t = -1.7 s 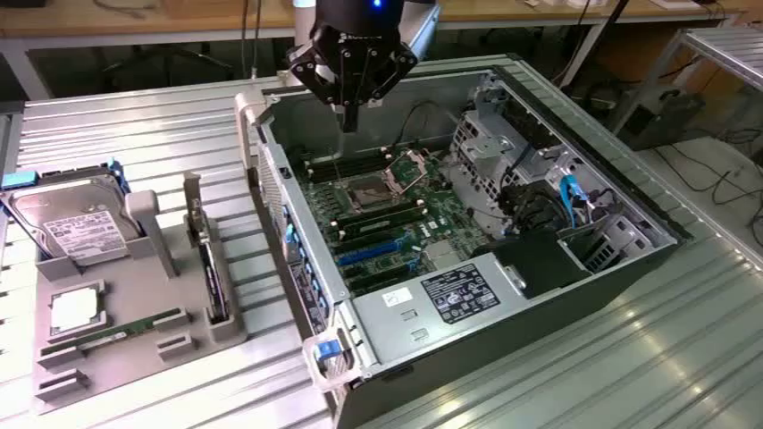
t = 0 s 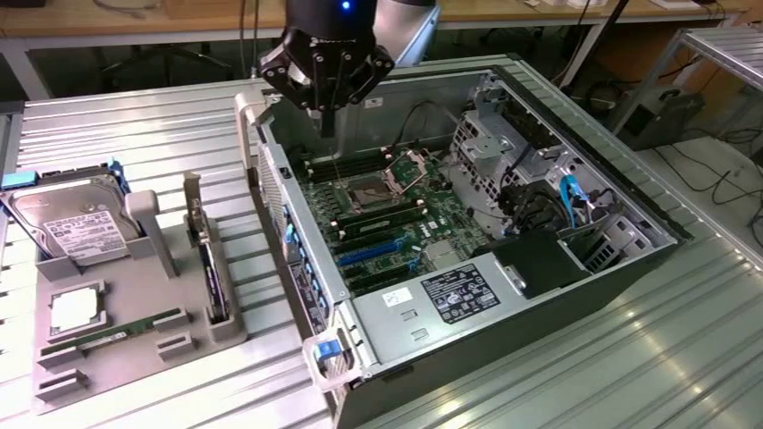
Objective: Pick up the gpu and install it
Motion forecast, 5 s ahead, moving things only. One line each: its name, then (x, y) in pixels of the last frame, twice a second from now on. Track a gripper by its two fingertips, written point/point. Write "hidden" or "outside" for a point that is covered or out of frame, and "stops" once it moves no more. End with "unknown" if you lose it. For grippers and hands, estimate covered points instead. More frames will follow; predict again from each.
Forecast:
gripper: (395, 131)/(394, 131) (377, 135)/(377, 135) (357, 141)/(356, 141) (340, 146)/(340, 146) (324, 154)/(324, 154) (306, 164)/(306, 164) (281, 174)/(280, 174) (275, 178)/(274, 178) (274, 178)/(274, 178) (275, 178)/(274, 178) (282, 177)/(267, 178)

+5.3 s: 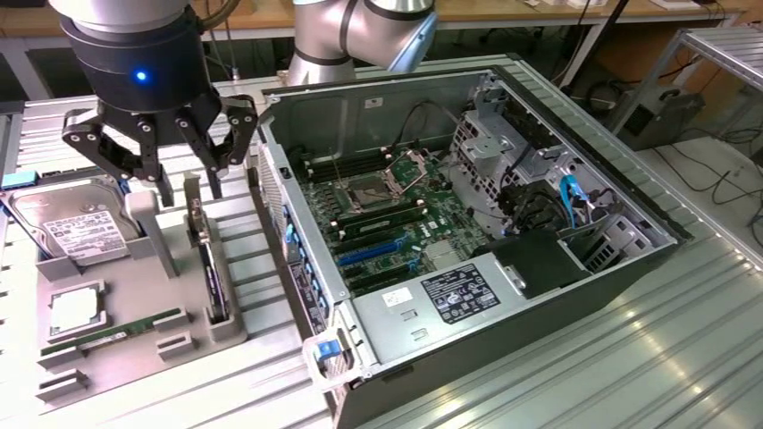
gripper: (290, 177)/(258, 180) (293, 184)/(257, 187) (294, 192)/(258, 195) (294, 198)/(259, 202) (294, 205)/(260, 208) (294, 205)/(260, 209) (294, 205)/(260, 209) (294, 206)/(260, 209) (293, 210)/(260, 214) (293, 215)/(260, 219) (293, 221)/(260, 224)

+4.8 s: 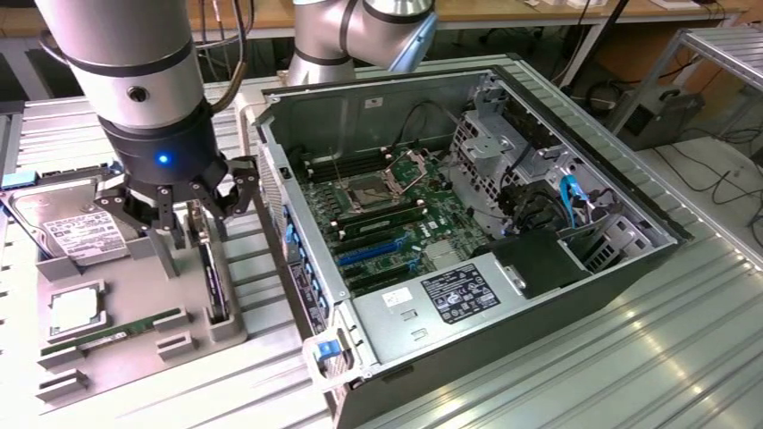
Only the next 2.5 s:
gripper: (293, 219)/(260, 222) (292, 225)/(260, 228) (292, 230)/(261, 234) (292, 235)/(261, 239) (290, 240)/(259, 243) (290, 244)/(259, 247)

